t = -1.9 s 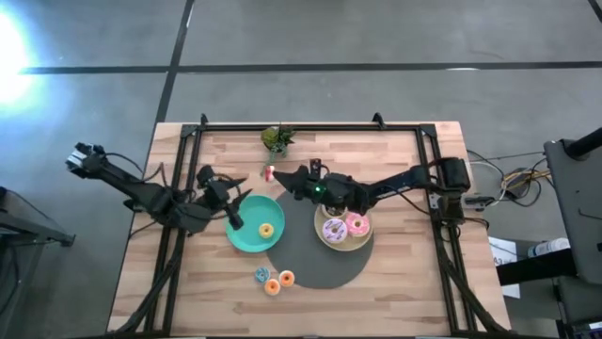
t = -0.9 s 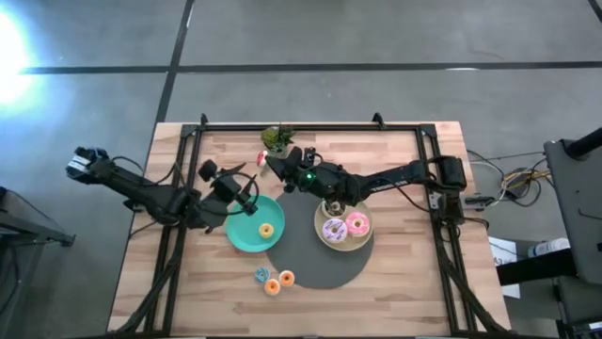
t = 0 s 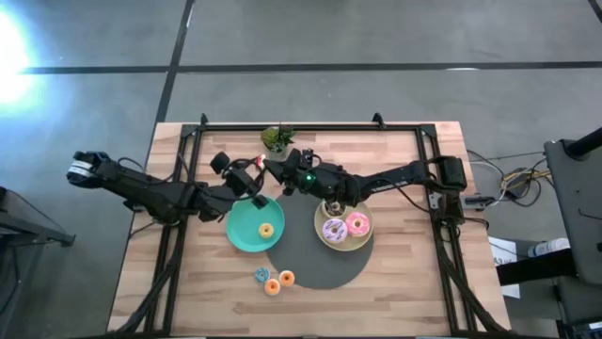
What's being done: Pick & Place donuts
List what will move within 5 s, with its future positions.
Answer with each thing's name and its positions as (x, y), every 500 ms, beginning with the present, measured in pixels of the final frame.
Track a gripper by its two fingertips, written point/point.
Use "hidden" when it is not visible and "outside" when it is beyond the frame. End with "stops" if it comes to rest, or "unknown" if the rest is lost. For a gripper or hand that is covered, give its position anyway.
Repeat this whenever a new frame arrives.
small pink sprinkled donut: (261, 162) (257, 165) (250, 186) hidden hidden hidden (251, 223) stops
robot's left gripper: (258, 159)/(265, 166) (259, 161)/(260, 161) (250, 180)/(250, 181) (243, 207)/(243, 207) (249, 212)/(250, 214) (249, 214)/(252, 221) (239, 213)/(243, 220) (232, 212)/(237, 217) stops
robot's right gripper: (263, 161)/(263, 161) (261, 165)/(262, 169) (286, 166)/(294, 165) (307, 147)/(315, 146) (304, 151)/(312, 150) (304, 153)/(312, 151) (309, 200)/(312, 191) (309, 258)/(308, 247) (295, 281)/(288, 269) (293, 293)/(286, 282) (296, 292)/(289, 281)

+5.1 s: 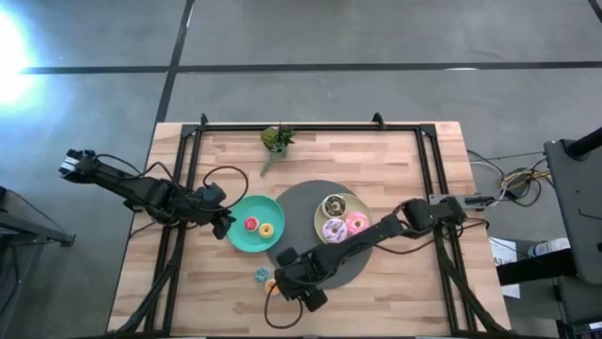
small pink striped donut: hidden hidden hidden (253, 176) (264, 158) (260, 158) (257, 159) (257, 159) (255, 162) (250, 180) (252, 203)
robot's left gripper: (231, 213)/(235, 219) (231, 213)/(235, 218) (235, 213)/(239, 218) (244, 199)/(247, 205) (243, 170)/(249, 178) (248, 161)/(257, 169) (253, 159)/(261, 168) (254, 160)/(256, 163) (253, 163)/(254, 163) (248, 189)/(248, 189) (250, 209)/(250, 210)
robot's right gripper: (296, 292)/(289, 281) (291, 286)/(288, 281) (283, 260)/(282, 260) (253, 179)/(253, 179) (266, 155)/(265, 155) (259, 154)/(259, 154) (258, 157)/(258, 157) (258, 158)/(258, 158) (257, 161)/(258, 167) (274, 171)/(280, 171) (300, 145)/(308, 144)

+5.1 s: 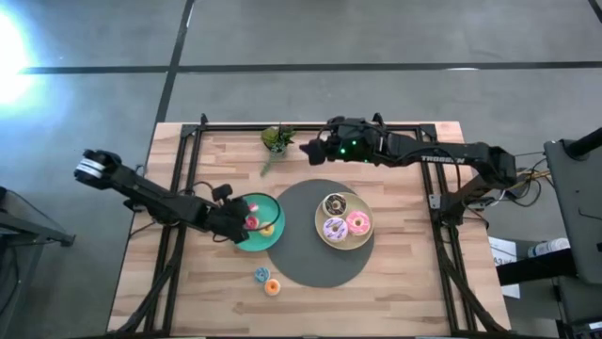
small white-iced donut: (272, 287) (272, 287) (272, 287) (272, 287) hidden hidden hidden hidden (269, 281) (271, 257) (273, 227)
robot's left gripper: (249, 208)/(250, 210) (255, 215)/(257, 221) (242, 237)/(244, 243) (239, 243)/(241, 249) (242, 243)/(244, 249) (243, 242)/(245, 248) (243, 241)/(245, 247) stops
robot's right gripper: (301, 147)/(309, 146) (300, 156)/(308, 154) (297, 228)/(299, 218) (289, 281)/(285, 271) (288, 288)/(284, 280) (286, 301)/(279, 294) (281, 301)/(275, 294) (282, 297)/(275, 290) (276, 291)/(271, 285) (271, 278)/(270, 275) (273, 264)/(273, 264)

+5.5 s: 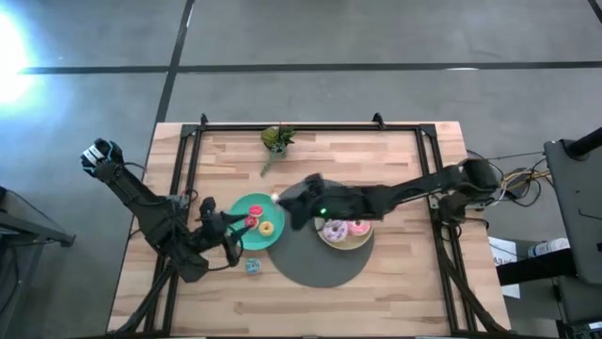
small white-iced donut: (275, 198) (282, 174) (277, 174) (276, 170) (276, 169) (275, 169) (265, 178) (247, 199) (240, 211) stops
robot's left gripper: (250, 218)/(253, 225) (251, 190)/(257, 196) (256, 178)/(264, 187) (266, 176)/(273, 185) (267, 167)/(274, 176) (271, 171)/(271, 171) (262, 177)/(262, 177) (244, 205)/(244, 206) (235, 216)/(235, 216) (240, 217)/(243, 221) (238, 214)/(239, 216)
robot's right gripper: (277, 203)/(277, 203) (284, 178)/(285, 178) (280, 176)/(280, 176) (279, 169)/(279, 169) (279, 170)/(279, 170) (279, 170)/(279, 172) (282, 177)/(286, 179) (309, 161)/(315, 161) stops

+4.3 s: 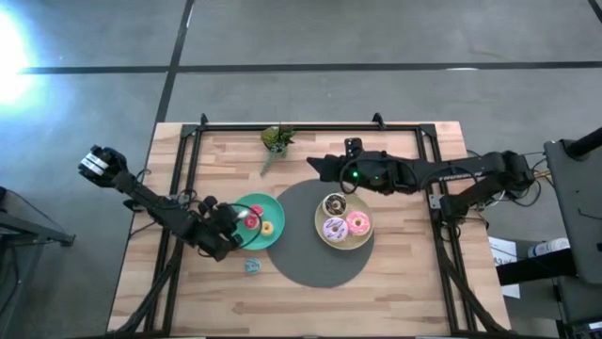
robot's left gripper: (239, 216)/(240, 219) (238, 211)/(241, 216) (241, 220)/(241, 220) (240, 215)/(243, 222) (238, 211)/(241, 218) (242, 215)/(243, 220) (242, 211)/(243, 215) (239, 211)/(241, 214) (239, 210)/(242, 216) (239, 207)/(239, 207) (238, 206)/(238, 206)

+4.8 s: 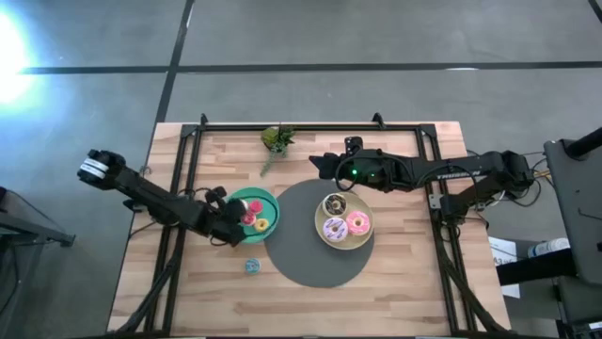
small white-iced donut: (242, 206) (244, 211) (246, 216) (245, 222) (242, 227) (244, 229) (247, 229) (248, 228) (249, 228) (252, 225) (264, 211)
robot's left gripper: (242, 211)/(242, 211) (236, 216)/(236, 216) (238, 218)/(238, 218) (244, 221)/(244, 221) (239, 226)/(239, 226) (239, 231)/(239, 231) (241, 229)/(241, 229) (243, 227)/(243, 227) (244, 229)/(244, 229) (245, 225)/(245, 225) (246, 221)/(246, 224)
robot's right gripper: (310, 158)/(317, 159) (307, 164)/(314, 164) (305, 184)/(310, 183) (286, 224)/(285, 213) (266, 233)/(262, 220) (254, 228)/(249, 214) (256, 234)/(250, 221) (253, 236)/(248, 224) (253, 235)/(248, 223) (251, 231)/(249, 226) (265, 217)/(265, 215)

